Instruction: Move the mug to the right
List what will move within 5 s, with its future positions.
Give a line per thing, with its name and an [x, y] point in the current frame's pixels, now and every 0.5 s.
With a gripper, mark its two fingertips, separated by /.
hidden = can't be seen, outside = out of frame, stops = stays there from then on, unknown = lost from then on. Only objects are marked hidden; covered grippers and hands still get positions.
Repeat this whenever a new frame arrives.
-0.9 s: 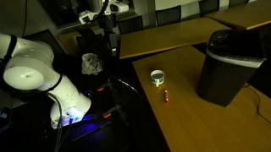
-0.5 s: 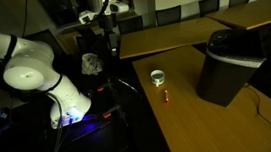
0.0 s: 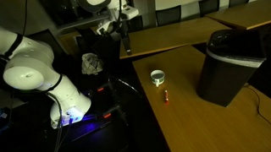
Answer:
white mug with green print: [158, 78] [158, 78] [158, 78] [158, 78] [158, 78] [158, 78] [157, 78] [158, 78] [166, 80] [171, 93] [171, 104]
gripper: [131, 55]/[129, 47] [149, 64]/[151, 56] [154, 70]/[160, 63] [156, 71]/[162, 66] [157, 74]/[163, 69] [158, 76]/[162, 72] [161, 75]/[162, 74] [161, 75]/[162, 74] [171, 75]/[171, 74] [178, 88]/[179, 87] [178, 100]/[179, 99]

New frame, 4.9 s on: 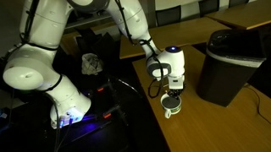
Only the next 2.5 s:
white mug with green print: [171, 104] [171, 106] [173, 108] [175, 111] stops
gripper: [178, 99]/[179, 98] [178, 102]/[179, 101] [179, 104]/[180, 103] [182, 107]/[183, 106] [181, 106]/[187, 101] [169, 97]/[178, 90]

